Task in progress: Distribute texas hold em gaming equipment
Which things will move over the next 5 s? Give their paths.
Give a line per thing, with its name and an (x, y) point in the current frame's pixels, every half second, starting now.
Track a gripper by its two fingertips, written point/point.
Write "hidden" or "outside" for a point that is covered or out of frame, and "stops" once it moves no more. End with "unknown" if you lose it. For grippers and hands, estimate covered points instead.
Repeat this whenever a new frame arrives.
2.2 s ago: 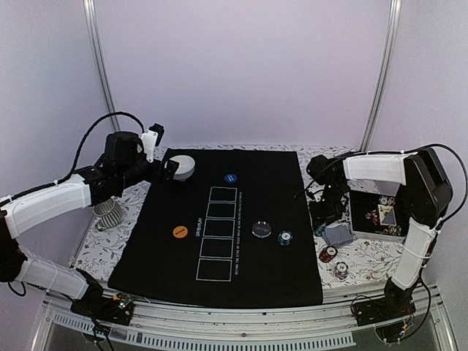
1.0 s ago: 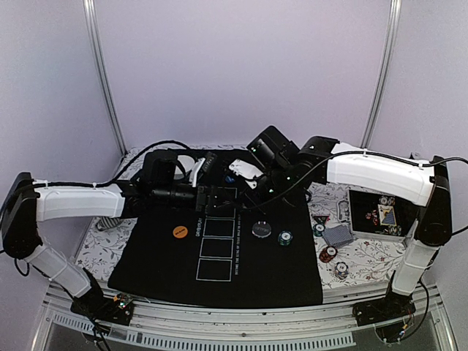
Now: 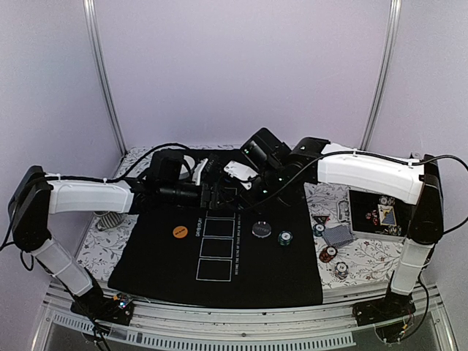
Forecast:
green poker chip stack: (237, 204) (244, 197) (251, 189) (258, 183) (262, 183) (266, 183) (273, 181) stops
left gripper: (235, 197)/(233, 206) (221, 191)/(219, 201) (206, 185)/(204, 194) (193, 181)/(191, 189) stops
right gripper: (235, 201)/(240, 208) (241, 194)/(247, 201) (249, 187)/(255, 193) (255, 181)/(262, 186) (258, 181)/(266, 186) (262, 181)/(271, 185) (270, 180)/(278, 184) (268, 180)/(278, 184) (265, 179)/(281, 184) (262, 150)/(273, 156) (289, 176)/(298, 182)

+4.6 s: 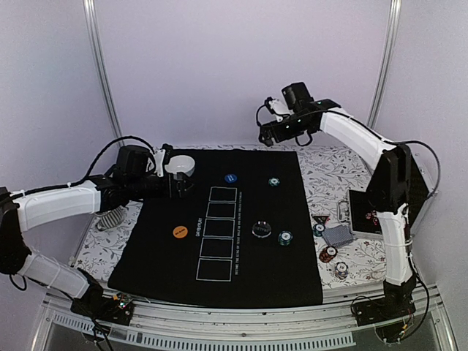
green poker chip stack: (319, 230) (319, 230) (319, 230) (319, 230) (319, 230) (319, 230) (317, 220) (276, 206) (232, 205) (219, 208) hidden
left gripper: (193, 181)/(191, 190) (190, 183)/(188, 192) (190, 183)/(188, 192) (190, 183)/(188, 192) (190, 183)/(188, 192) (190, 183)/(188, 192) (190, 183)/(188, 192) (200, 187)/(197, 195) (215, 192)/(212, 200) (219, 196)/(216, 206) (219, 201)/(216, 210)
right gripper: (260, 139)/(269, 145) (301, 190)/(310, 196) (307, 216)/(323, 219) (310, 226)/(325, 226) (313, 232)/(325, 229) (314, 233)/(324, 229) (312, 222)/(322, 220) (272, 205)/(280, 209) (229, 202)/(235, 209) (217, 205)/(222, 212) (215, 205)/(224, 214)

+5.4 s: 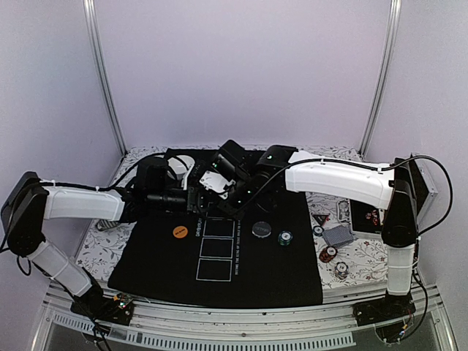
green poker chip stack: hidden hidden (164, 209) (161, 215) (164, 220) (169, 221) stops
left gripper: (219, 204)/(217, 212) (204, 206)/(202, 213) (165, 204)/(163, 214) (163, 210)/(161, 220) (164, 215)/(161, 226) (161, 213)/(154, 229) (162, 181)/(164, 192) (171, 167)/(167, 182) (174, 172)/(170, 189) stops
right gripper: (217, 206)/(231, 218) (218, 209)/(236, 223) (225, 211)/(243, 224) (232, 209)/(249, 222) (232, 209)/(250, 222) (234, 209)/(251, 222) (240, 207)/(256, 220) (303, 186)/(310, 197) (313, 236)/(321, 245) (318, 251)/(336, 252) (323, 254)/(336, 251)

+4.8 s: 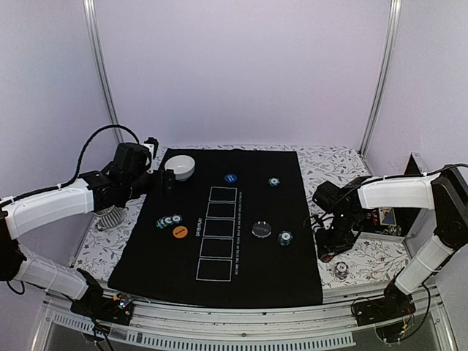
red poker chip stack: (331, 252) (331, 252) (331, 252) (320, 232) (266, 255) stops
red poker chip stack: (328, 254) (328, 254) (328, 254) (328, 254) (328, 254) (328, 254) (328, 254) (328, 254) (328, 254) (328, 254) (320, 227)
right gripper: (322, 254)/(336, 252) (324, 252)/(336, 249) (324, 252)/(336, 249) (315, 232)/(325, 231) (262, 254)/(272, 256) (257, 239)/(268, 246) (255, 223)/(267, 234) (304, 241)/(321, 245) (317, 253)/(335, 252) (321, 255)/(334, 253) (315, 226)/(326, 225)

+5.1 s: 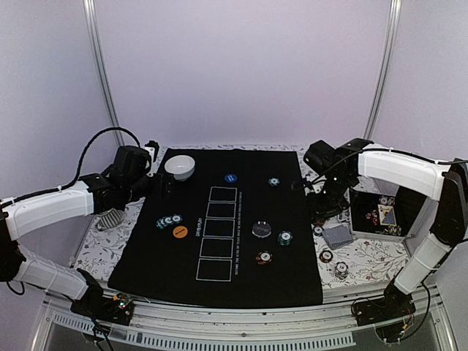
red poker chip stack: (319, 222) (296, 191) (289, 184) stops
right gripper: (314, 221)/(325, 220) (291, 190)/(301, 192) (283, 182)/(294, 185) (284, 185)/(294, 187) (283, 186)/(296, 189) (286, 191)/(302, 196) (306, 212)/(315, 221) (315, 240)/(329, 243) (318, 257)/(336, 255) (318, 259)/(335, 256) (319, 261)/(333, 256)

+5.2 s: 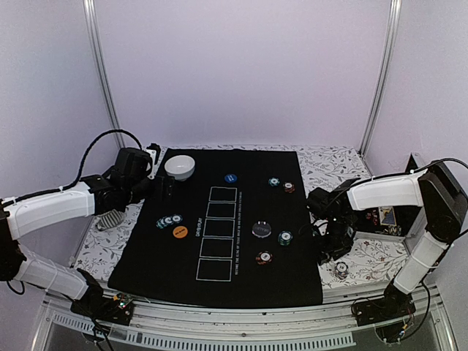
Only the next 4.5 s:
red poker chip stack: (325, 257) (325, 255) (325, 252) (276, 215) (231, 232) (223, 230) hidden hidden hidden (178, 231)
left gripper: (174, 178)/(170, 195) (174, 178)/(170, 195) (174, 178)/(170, 195) (195, 188)/(192, 197) (209, 213)/(205, 220) (220, 223)/(217, 233) (222, 229)/(219, 237) (218, 231)/(216, 238) (195, 229)/(193, 237) (179, 227)/(177, 235)
right gripper: (320, 262)/(333, 257) (320, 259)/(332, 255) (321, 255)/(331, 252) (271, 213)/(279, 218) (228, 230)/(236, 236) (220, 228)/(227, 234) (218, 231)/(226, 237) (217, 233)/(226, 240) (217, 234)/(230, 245) (217, 235)/(233, 248)

